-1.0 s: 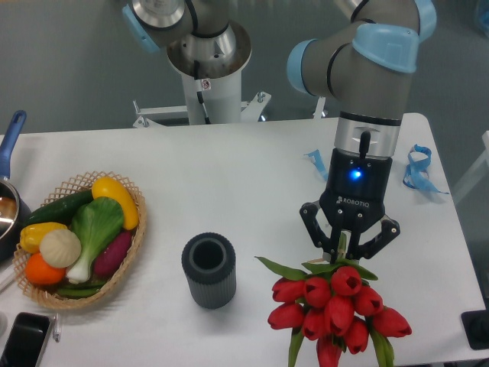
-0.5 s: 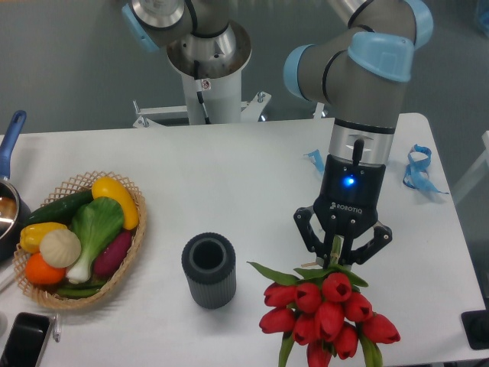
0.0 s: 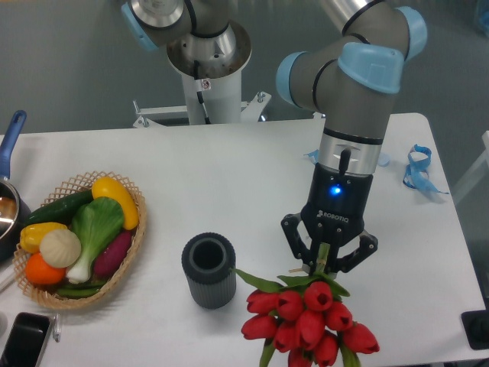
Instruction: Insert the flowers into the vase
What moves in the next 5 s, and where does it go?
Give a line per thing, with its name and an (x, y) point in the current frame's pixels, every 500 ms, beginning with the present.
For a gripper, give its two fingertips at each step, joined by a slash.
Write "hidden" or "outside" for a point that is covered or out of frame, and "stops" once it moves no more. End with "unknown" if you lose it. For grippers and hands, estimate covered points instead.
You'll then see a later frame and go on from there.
red tulip bouquet: (309, 318) (282, 321) (256, 278) (254, 205) (232, 157) (214, 152) (217, 159) (219, 171) (217, 188) (213, 210) (208, 223)
gripper: (322, 291)/(310, 287) (301, 296)/(288, 292) (266, 286)/(254, 278) (257, 218)/(246, 208) (228, 195)/(218, 184) (207, 197)/(198, 186) (214, 207)/(205, 196) (216, 216)/(207, 205) (212, 230)/(204, 219) (213, 240)/(205, 230) (213, 249)/(205, 239)

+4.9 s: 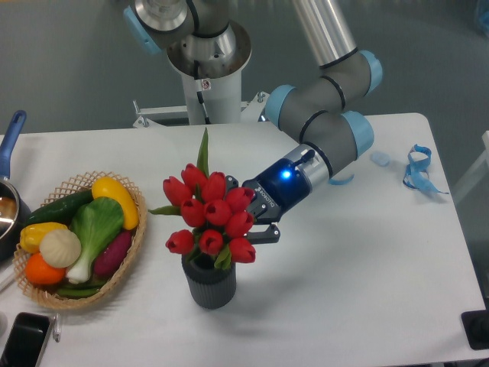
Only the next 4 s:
red tulip bouquet: (209, 221) (202, 232) (199, 240) (195, 245) (190, 246) stops
gripper: (213, 246)/(205, 236) (207, 251)/(199, 242) (209, 258)/(201, 247) (219, 265)/(199, 239) (231, 264)/(199, 226) (253, 253)/(218, 221) (356, 217)/(305, 198) (418, 193)/(359, 184) (398, 168)/(351, 149)

